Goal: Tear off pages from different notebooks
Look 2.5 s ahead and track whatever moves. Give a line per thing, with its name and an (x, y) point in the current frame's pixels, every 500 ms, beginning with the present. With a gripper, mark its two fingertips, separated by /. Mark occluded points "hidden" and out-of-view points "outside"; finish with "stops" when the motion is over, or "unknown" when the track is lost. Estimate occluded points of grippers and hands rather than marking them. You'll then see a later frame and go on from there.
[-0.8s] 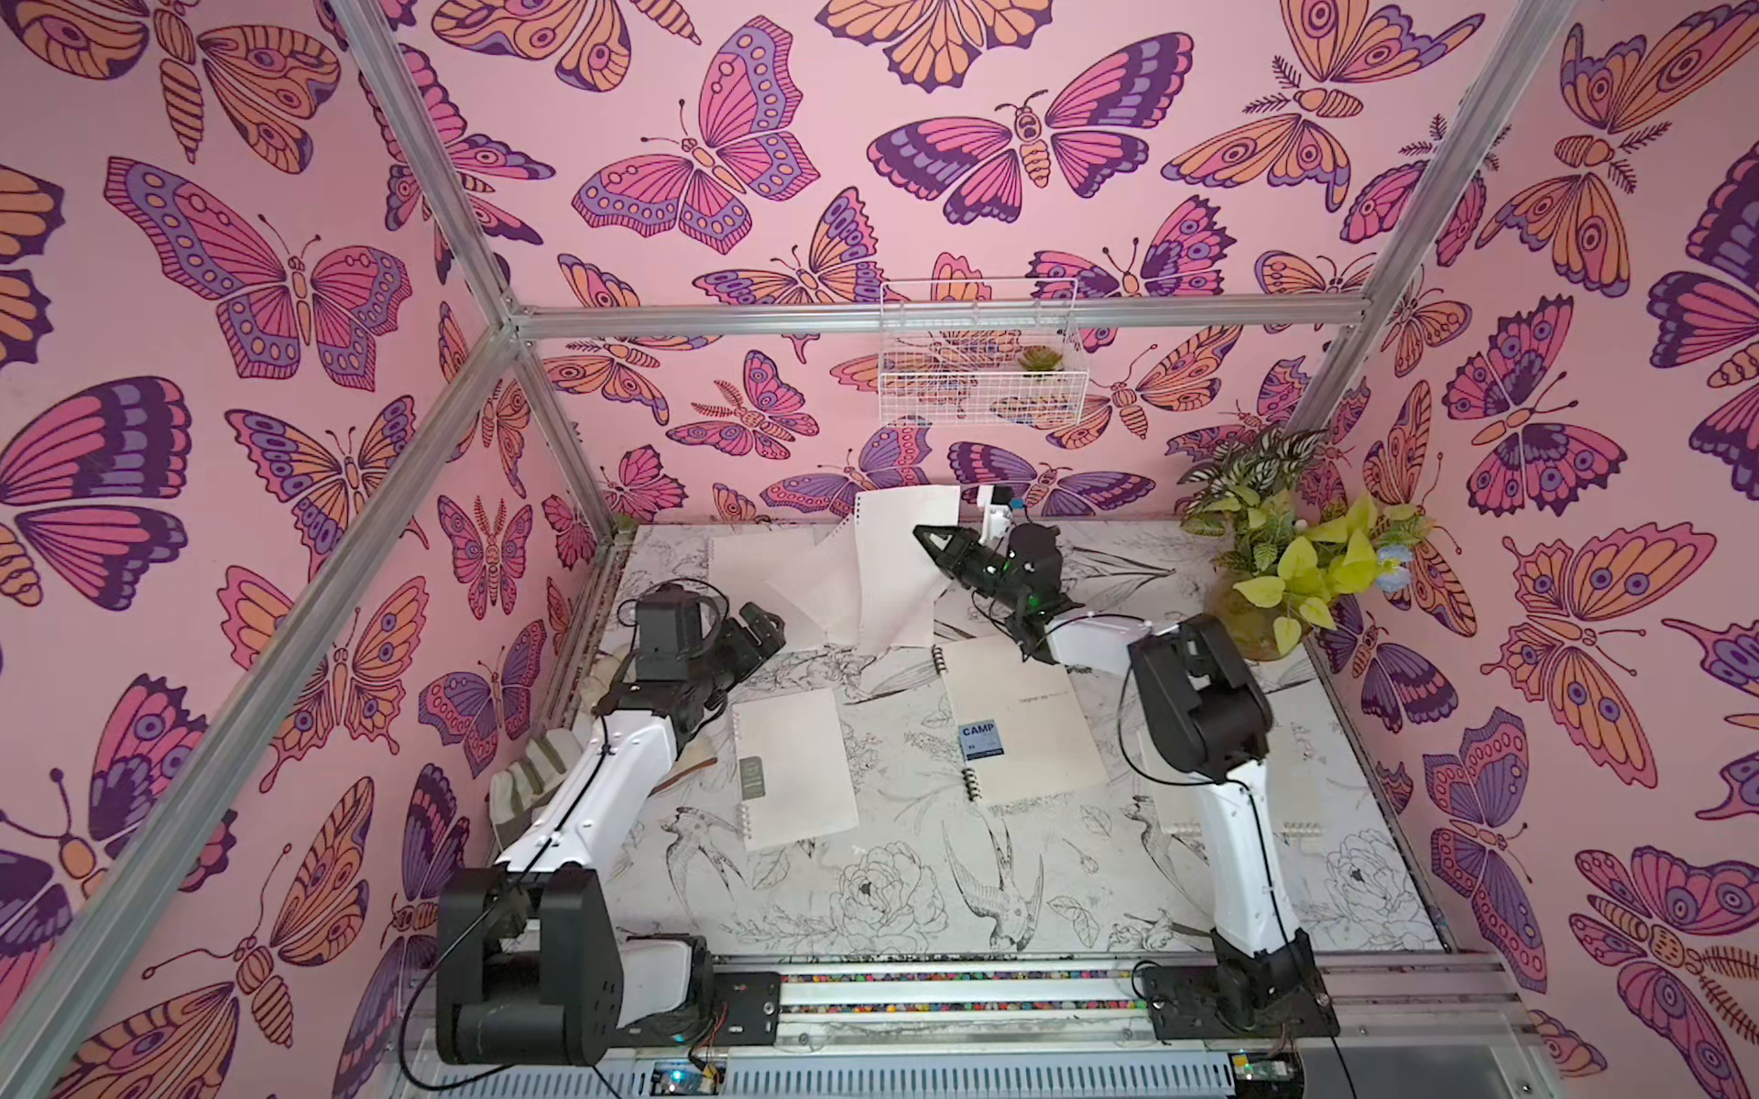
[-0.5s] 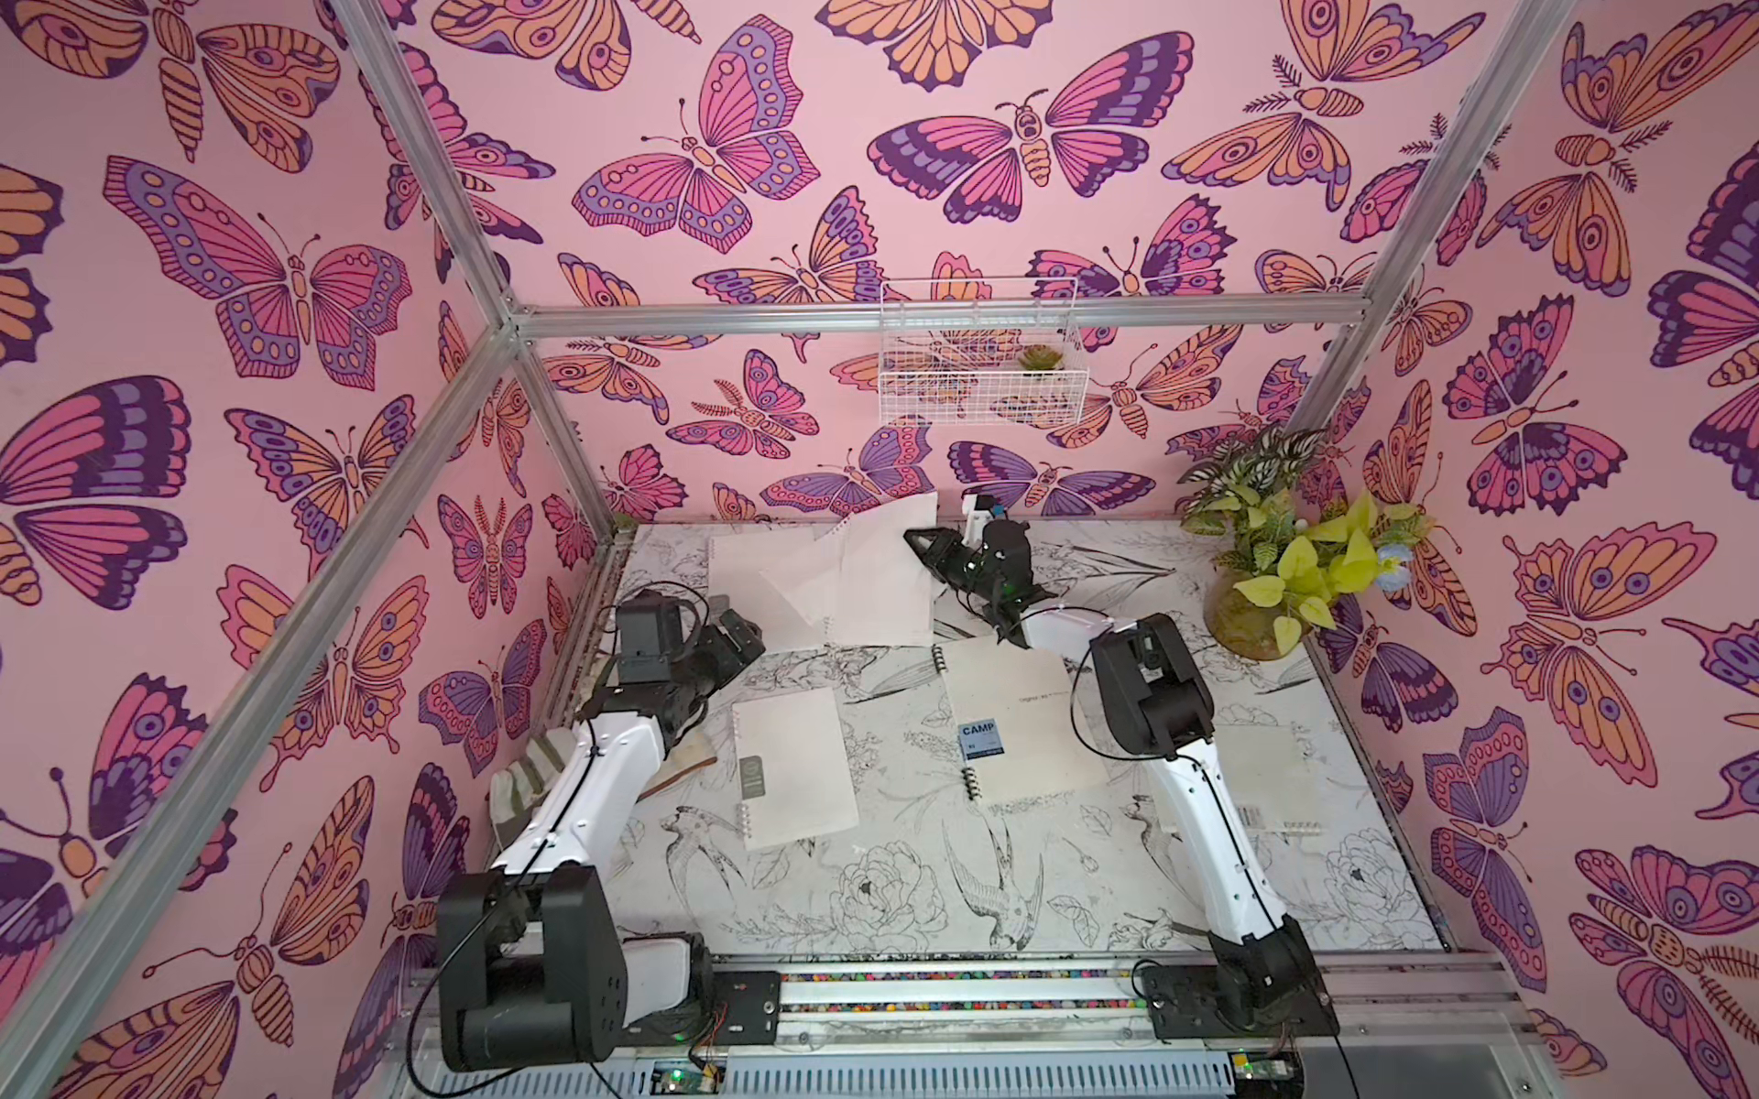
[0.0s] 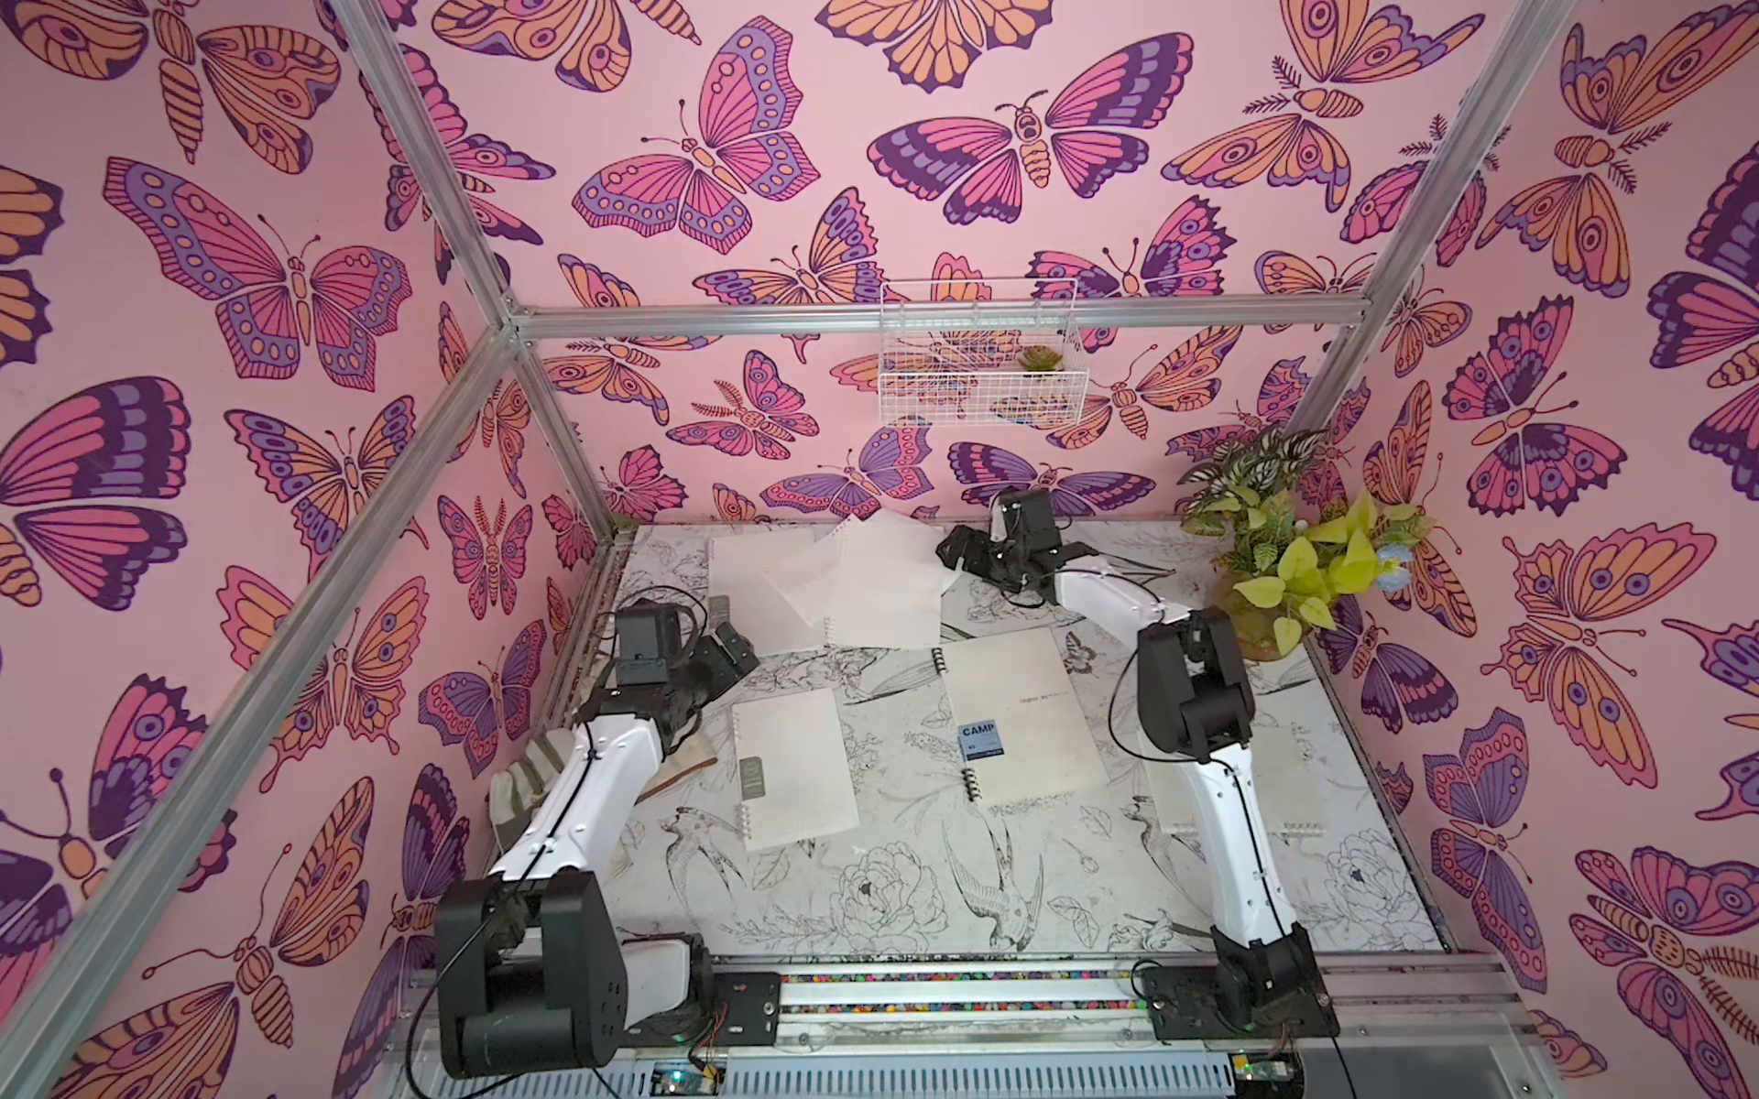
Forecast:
robot's left gripper: (696, 687)/(748, 644) (654, 734)/(721, 705) (676, 705)/(744, 695) (685, 686)/(750, 680) stops
robot's right gripper: (937, 547)/(982, 565) (1063, 655)/(1130, 659) (1161, 700)/(1233, 712) (1153, 680)/(1222, 690) (1157, 665)/(1227, 676) (1157, 665)/(1226, 676)

